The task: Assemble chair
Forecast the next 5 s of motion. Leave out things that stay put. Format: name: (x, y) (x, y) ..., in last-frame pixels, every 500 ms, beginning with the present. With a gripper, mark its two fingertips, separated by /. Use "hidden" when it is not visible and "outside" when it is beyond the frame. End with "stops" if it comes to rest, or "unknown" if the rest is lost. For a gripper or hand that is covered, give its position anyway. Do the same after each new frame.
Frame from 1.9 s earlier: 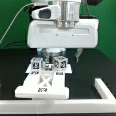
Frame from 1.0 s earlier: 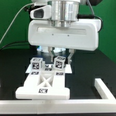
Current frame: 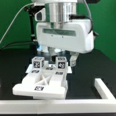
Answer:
white cube nut with tags: (61, 63) (61, 63) (61, 63) (61, 63) (62, 63) (63, 63) (63, 63) (63, 63) (63, 63) (67, 64) (67, 64)
white chair assembly: (44, 81) (44, 81) (44, 81) (44, 81) (46, 81) (46, 81) (46, 81) (47, 81) (47, 81) (50, 80) (50, 80)
gripper: (56, 62)/(70, 66) (52, 63)/(73, 64) (51, 64)/(72, 64) (57, 64)/(66, 64) (61, 63)/(65, 65) (58, 62)/(69, 67) (55, 64)/(75, 66) (57, 64)/(73, 65) (59, 63)/(67, 65) (64, 63)/(66, 66) (60, 63)/(74, 66)

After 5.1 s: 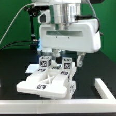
white cube nut with tags: (67, 64) (67, 64) (67, 64) (67, 64) (71, 64) (72, 65) (72, 65) (72, 65) (71, 64) (72, 65) (73, 65)
white chair assembly: (50, 80) (50, 80) (50, 81) (51, 80) (55, 79) (56, 78) (56, 78) (56, 78) (55, 78) (57, 78) (58, 78)
gripper: (60, 63)/(77, 66) (58, 64)/(80, 65) (63, 64)/(74, 65) (66, 64)/(71, 66) (70, 64)/(71, 66) (67, 63)/(83, 67) (64, 65)/(85, 67) (60, 67)/(81, 66) (67, 66)/(76, 67) (69, 66)/(76, 67) (71, 66)/(76, 68)

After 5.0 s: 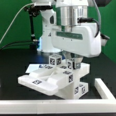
white cube nut with tags: (73, 65) (74, 65) (75, 65) (75, 65) (75, 65) (76, 64) (81, 65) (80, 66) (77, 66) (65, 67) (50, 69)
white chair assembly: (58, 78) (59, 78) (59, 78) (59, 78) (60, 78) (65, 77) (75, 76) (73, 76) (71, 76) (65, 78) (57, 80)
gripper: (71, 66)/(76, 68) (73, 65)/(76, 68) (66, 65)/(85, 68) (65, 66)/(87, 66) (69, 66)/(82, 66) (72, 66)/(80, 67) (78, 65)/(83, 67) (80, 66)/(80, 69) (78, 66)/(76, 69) (79, 65)/(75, 70) (80, 48)/(78, 50)

